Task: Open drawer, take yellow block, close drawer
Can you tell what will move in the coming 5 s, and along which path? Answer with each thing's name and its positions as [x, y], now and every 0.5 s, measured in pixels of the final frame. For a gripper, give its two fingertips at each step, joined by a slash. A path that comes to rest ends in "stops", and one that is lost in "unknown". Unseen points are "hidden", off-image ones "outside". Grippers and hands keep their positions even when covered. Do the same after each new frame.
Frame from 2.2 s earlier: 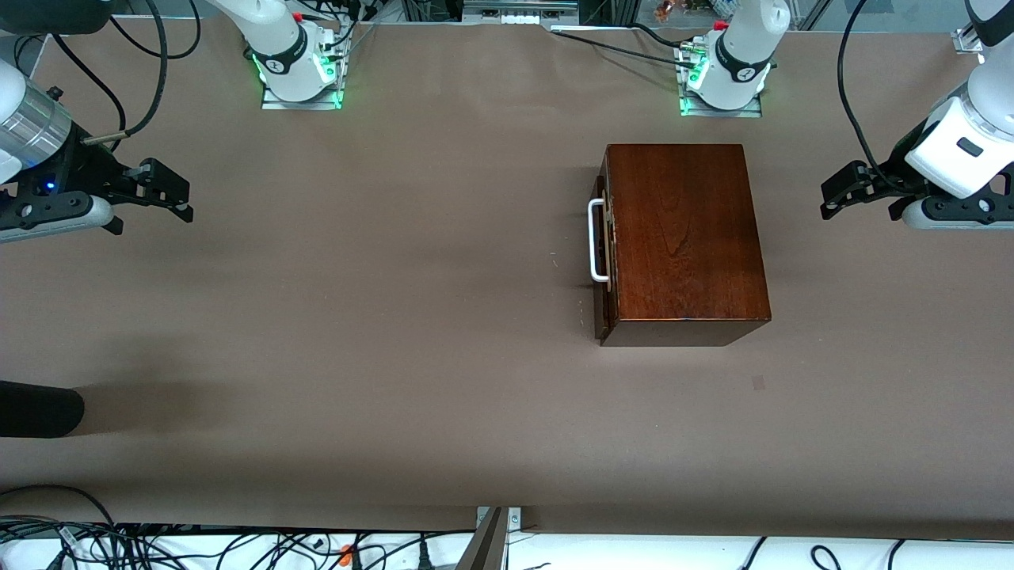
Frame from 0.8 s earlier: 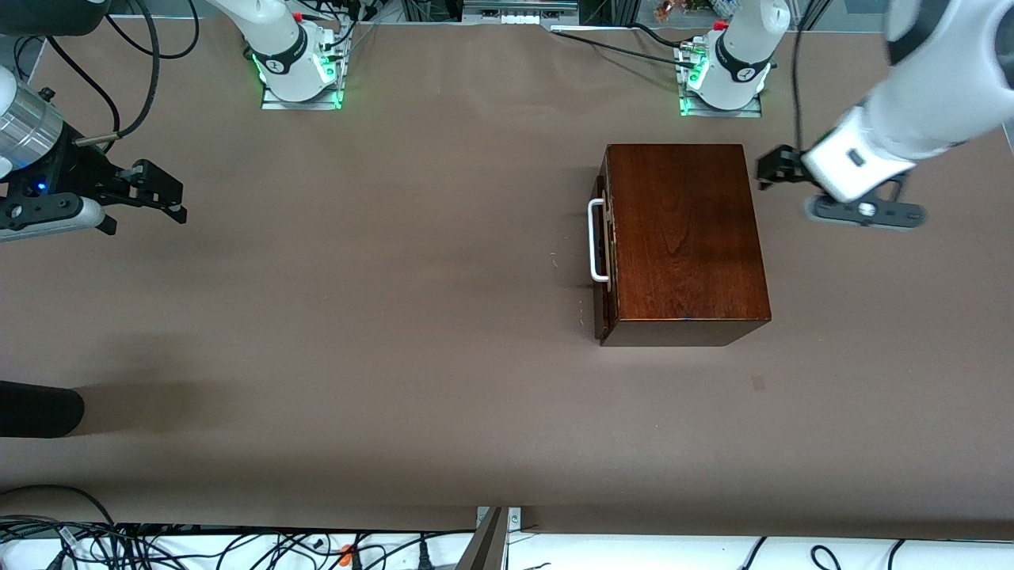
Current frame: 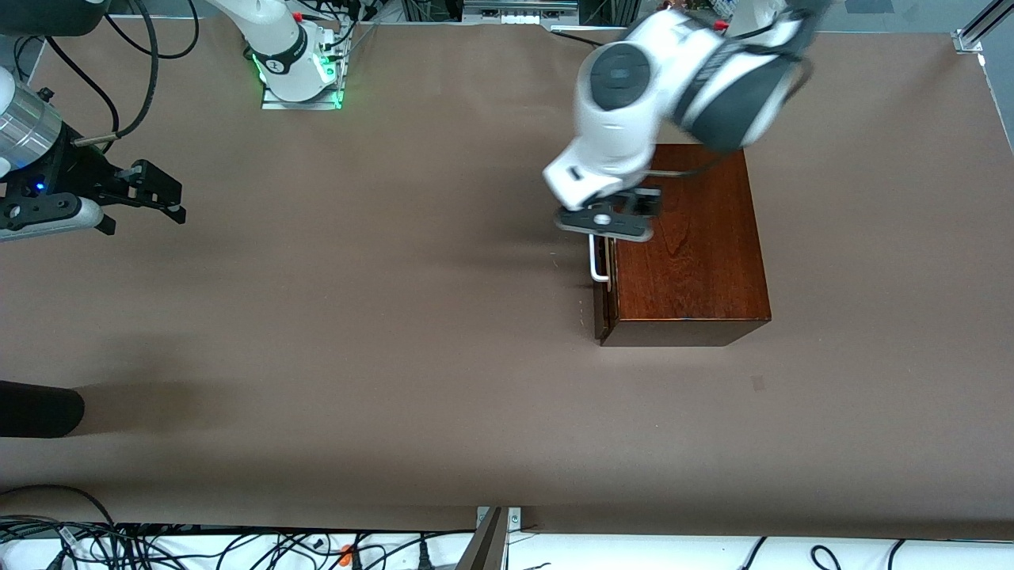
wooden drawer with white handle: [669, 241] [669, 241] [669, 241] [669, 241] [669, 241] [664, 241] [649, 241] [631, 241] [619, 241] [609, 241] [589, 241]
yellow block: hidden hidden hidden hidden hidden hidden [604, 225] [594, 224] [583, 223] [574, 222] [551, 223]
robot's left gripper: [581, 210]/[633, 218] [559, 225]/[605, 228] [562, 242]/[605, 243] [559, 244]/[602, 245] [558, 243]/[599, 243] [554, 245]/[596, 245] [529, 244]/[572, 245] [509, 242]/[552, 244] [502, 241]/[545, 243] [487, 238]/[530, 242] [469, 228]/[515, 232]

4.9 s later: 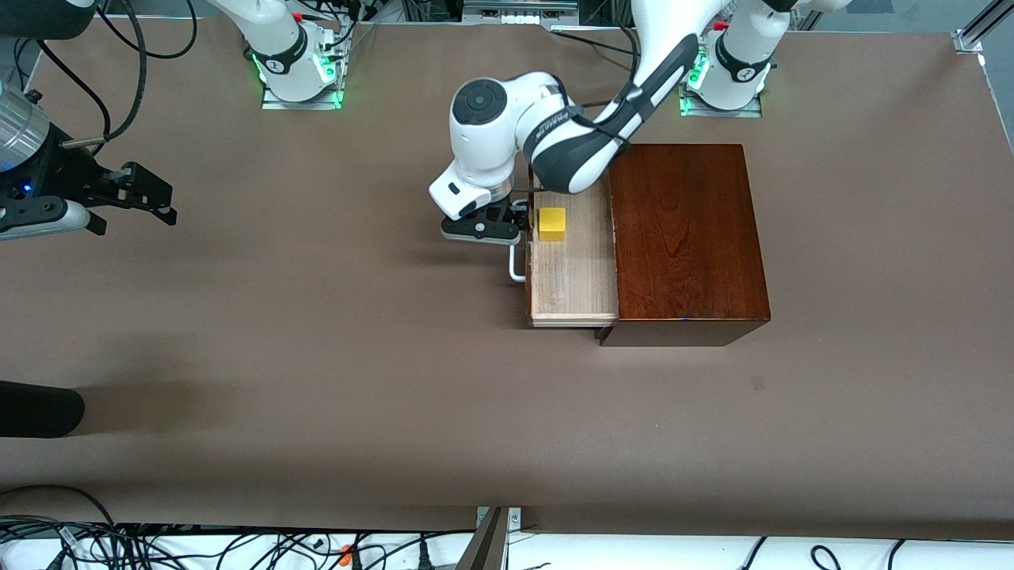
robot's left gripper: [467, 231]/[512, 236] [514, 220]/[566, 221] [657, 234]/[719, 238] [782, 238]/[845, 244] [816, 241]/[882, 244] [819, 222]/[884, 225] stops
robot's right gripper: [107, 230]/[171, 221] [112, 230]/[176, 221] [134, 238]/[194, 230] [239, 223]/[287, 188] [413, 208]/[442, 162] [509, 225]/[522, 182] [543, 239]/[549, 198] [549, 254]/[553, 214] [546, 251]/[549, 212] [551, 239]/[552, 199] [556, 234]/[556, 194]

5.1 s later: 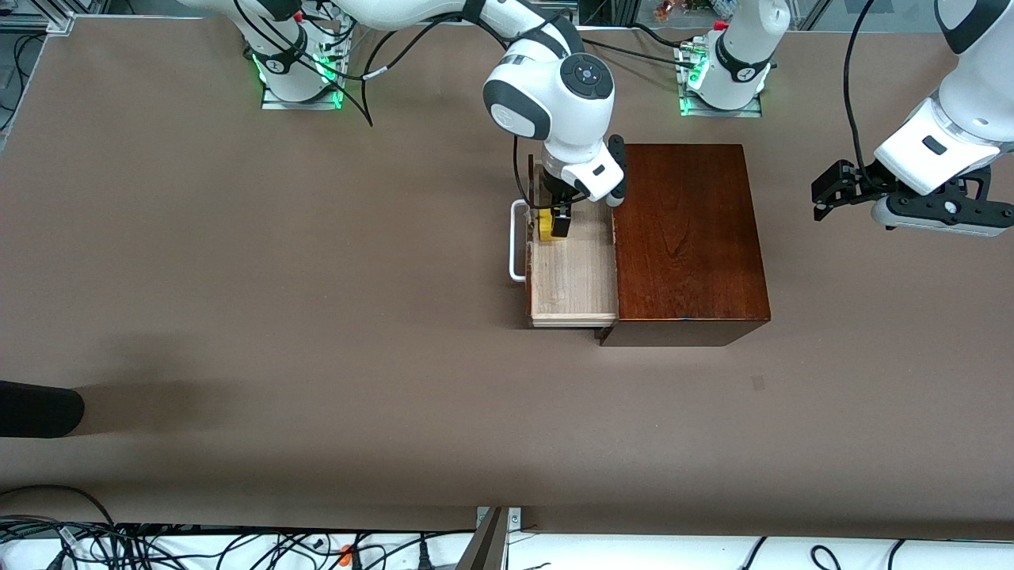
yellow block: [551, 223] [551, 223] [551, 223] [549, 210] [455, 230] [343, 257] [268, 271] [253, 270] [272, 279] [286, 309] [280, 312]
robot's left gripper: [819, 215]/[885, 223] [819, 214]/[885, 223] [818, 214]/[885, 223] [818, 213]/[885, 223] [818, 213]/[884, 223] [790, 198]/[853, 210] [664, 166]/[707, 202] [540, 201]/[555, 249] [500, 202]/[499, 248] [501, 210]/[495, 253] [511, 209]/[504, 251]
robot's right gripper: [556, 235]/[557, 195] [558, 241]/[558, 203] [559, 238]/[559, 215] [558, 227]/[560, 203] [491, 229]/[503, 202] [326, 267]/[352, 241] [230, 292]/[259, 271] [228, 274]/[256, 261] [254, 287]/[280, 279] [269, 321]/[292, 315] [263, 323]/[287, 318]

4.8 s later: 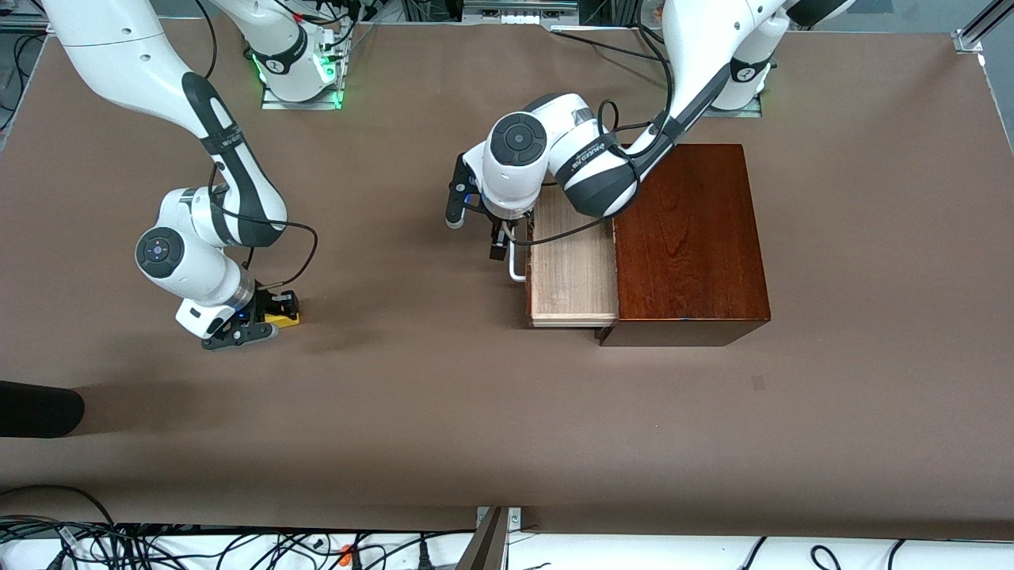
wooden drawer with white handle: [589, 241] [594, 242] [618, 242] [643, 241] [656, 241] [663, 241] stops
robot's left gripper: [506, 209]/[498, 251] [524, 215]/[519, 257] [551, 211]/[546, 255] [582, 217]/[580, 262] [589, 221]/[588, 265] [596, 225]/[595, 270] [600, 227]/[599, 272] [603, 227]/[602, 272] [603, 226]/[604, 271] [600, 205]/[623, 252] [702, 227]/[745, 267]
robot's right gripper: [267, 323]/[290, 317] [236, 330]/[277, 323] [186, 296]/[237, 287] [132, 215]/[194, 207] [124, 211]/[188, 203] [115, 208]/[180, 200] [109, 204]/[174, 197] [108, 208]/[172, 201] [101, 211]/[166, 205] stops

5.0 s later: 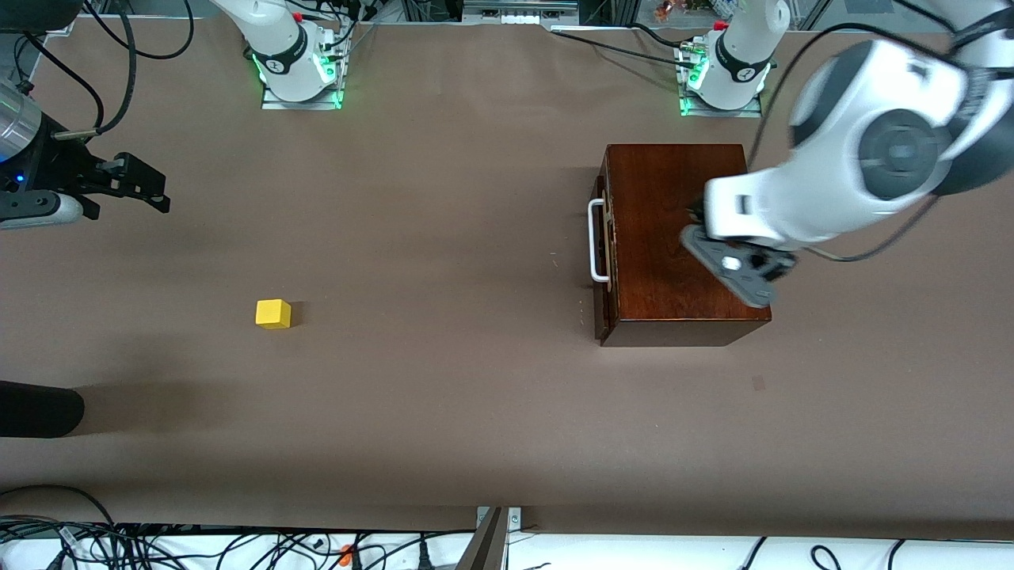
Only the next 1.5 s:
robot's left gripper: [696, 225]/[739, 266] [772, 226]/[828, 258] [818, 231]/[886, 236] [828, 218]/[892, 220]

